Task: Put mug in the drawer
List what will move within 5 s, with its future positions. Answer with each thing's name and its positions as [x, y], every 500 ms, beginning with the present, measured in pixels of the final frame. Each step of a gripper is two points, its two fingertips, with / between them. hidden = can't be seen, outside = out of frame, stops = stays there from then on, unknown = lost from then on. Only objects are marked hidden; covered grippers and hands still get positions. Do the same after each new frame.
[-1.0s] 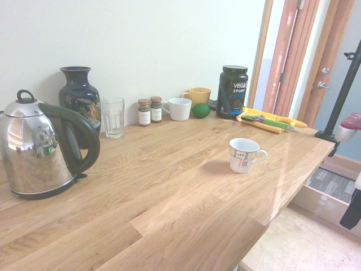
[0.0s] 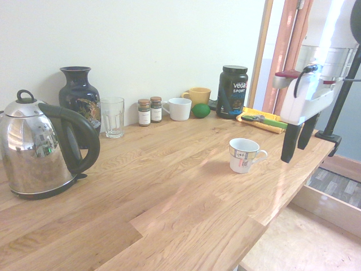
robot gripper: [285, 161]/[301, 148] [263, 158]/[280, 146] [241, 155]/[259, 144] [227, 158]/[246, 147] [227, 166]/[246, 156] [227, 171]/[247, 160] [228, 174]/[247, 163] [230, 174]/[247, 164] [234, 172]/[244, 166] [236, 168]/[241, 166] [238, 164]/[243, 161]

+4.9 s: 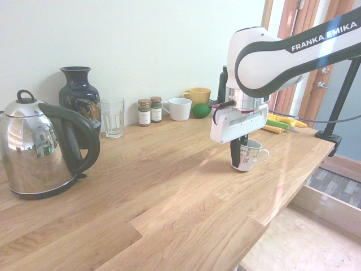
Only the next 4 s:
white patterned mug: [247, 154] [258, 141] [287, 144] [319, 155] [349, 187] [350, 233] [340, 253] [336, 256] [336, 257]
robot gripper: [236, 167]/[241, 164] [245, 152]/[250, 148] [275, 152]/[280, 148] [311, 162]/[314, 159] [348, 196]/[351, 191] [349, 245]/[352, 240] [332, 266]/[335, 261] [326, 270]/[330, 264] [325, 270]/[331, 261]

